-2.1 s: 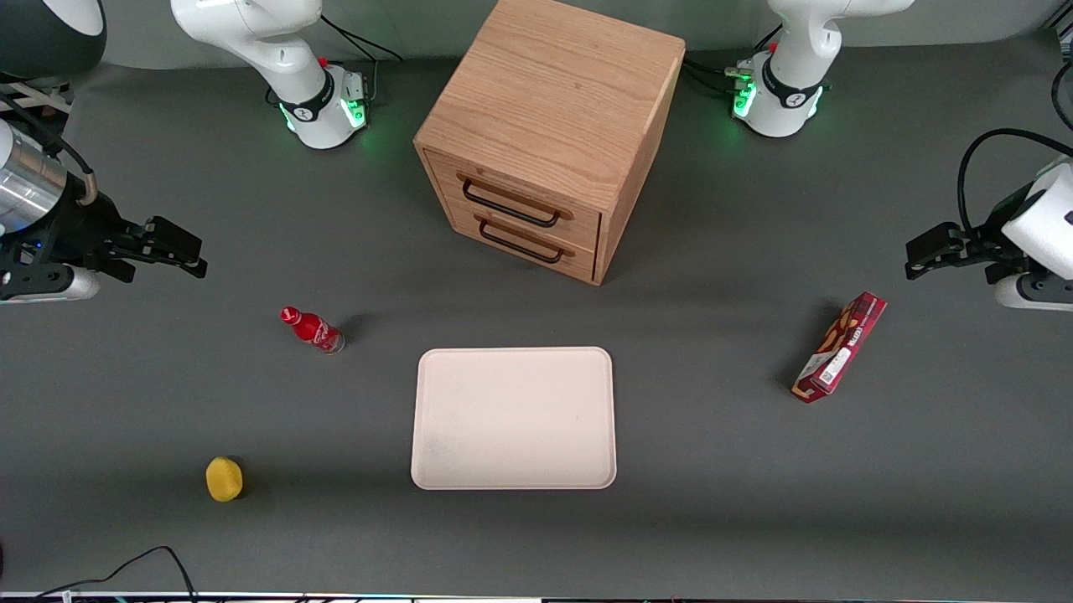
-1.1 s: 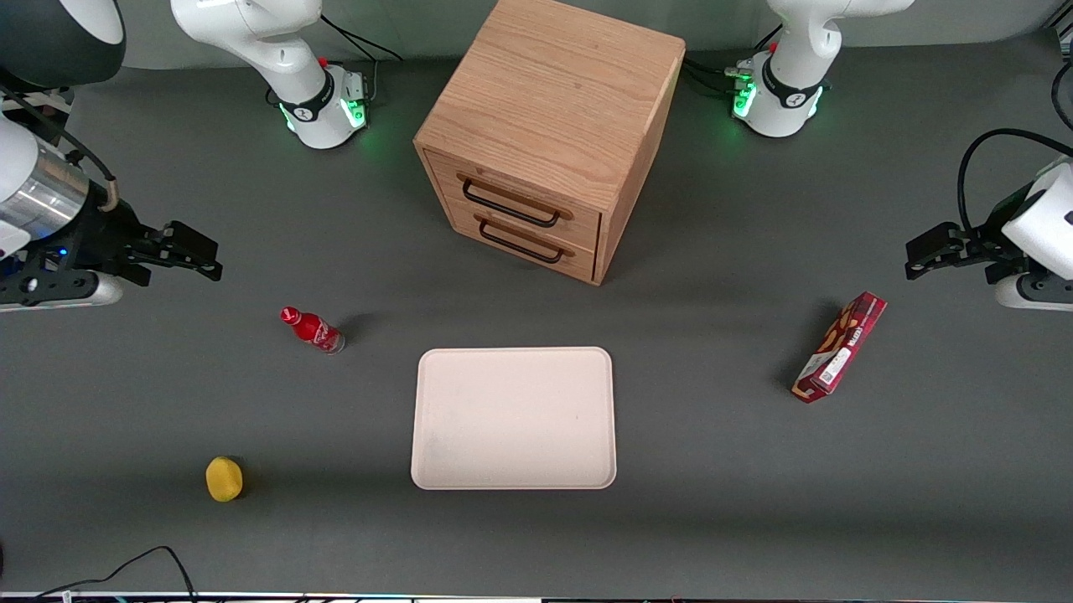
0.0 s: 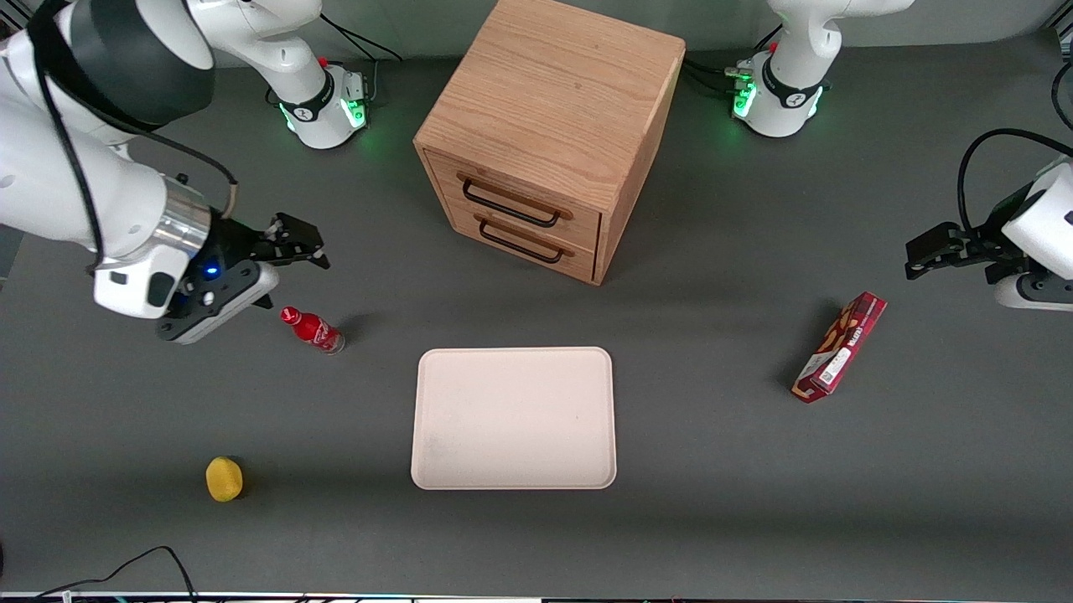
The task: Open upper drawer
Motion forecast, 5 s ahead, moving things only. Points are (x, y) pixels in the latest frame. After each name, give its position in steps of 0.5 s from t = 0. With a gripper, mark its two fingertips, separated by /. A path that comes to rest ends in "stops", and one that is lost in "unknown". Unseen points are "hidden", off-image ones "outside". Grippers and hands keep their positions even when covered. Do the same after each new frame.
gripper: (272, 301)/(325, 265) (371, 286)/(409, 237) (404, 279)/(427, 224) (423, 264)/(435, 206) (459, 256)/(467, 200) (483, 255)/(490, 200) (495, 255)/(503, 201) (506, 252)/(513, 199) (508, 254)/(516, 202) (508, 259)/(516, 208) (508, 261)/(517, 211)

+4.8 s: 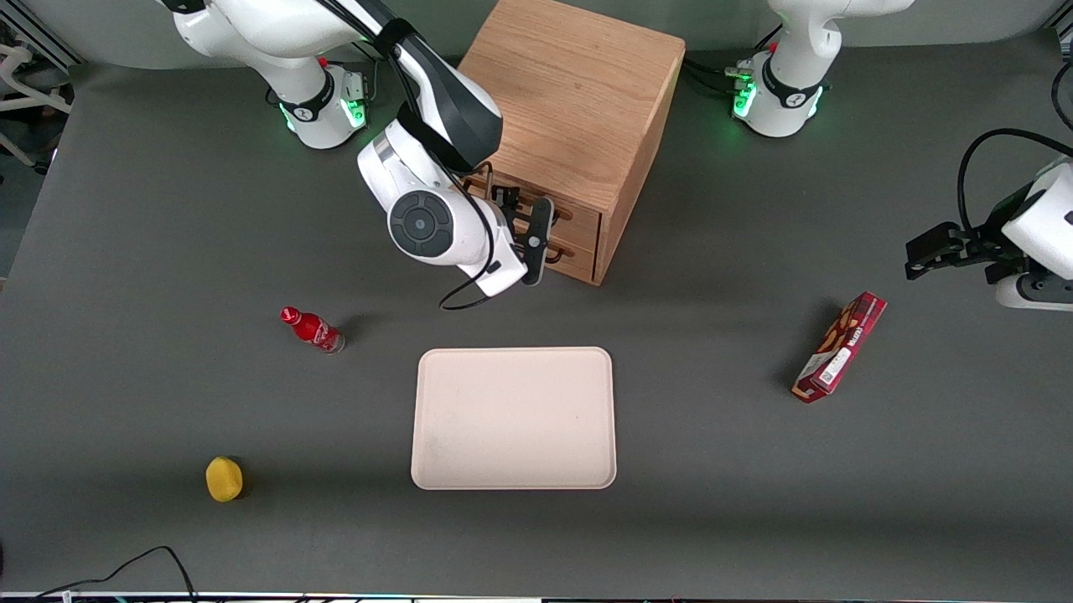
upper wooden drawer with black handle: (543, 137) (543, 137) (533, 157) (526, 173) (518, 188) (510, 203) (501, 220) (491, 239) (485, 253) stops
gripper: (508, 261)/(517, 210) (506, 263)/(515, 213) (485, 285)/(496, 234) (485, 298)/(497, 247) (479, 317)/(492, 267) (465, 337)/(481, 287) (456, 354)/(473, 304) (440, 373)/(459, 323) (423, 390)/(445, 339) (427, 385)/(447, 333) (399, 349)/(420, 291)

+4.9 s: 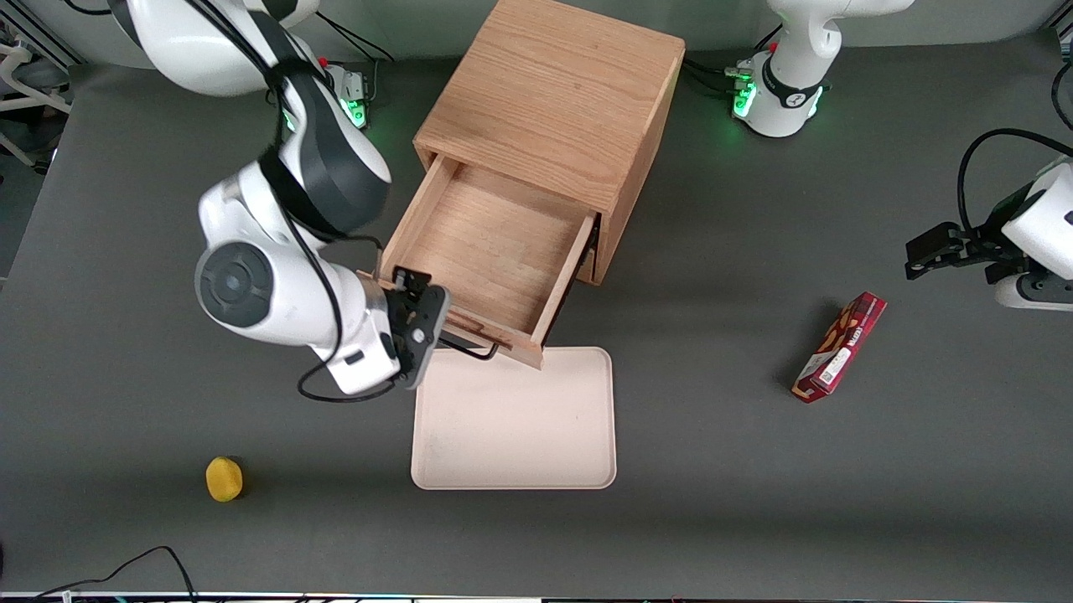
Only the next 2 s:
gripper: (408, 357)/(429, 300) (305, 339)/(338, 279) (191, 299)/(254, 253) (109, 253)/(180, 232) (141, 249)/(212, 242)

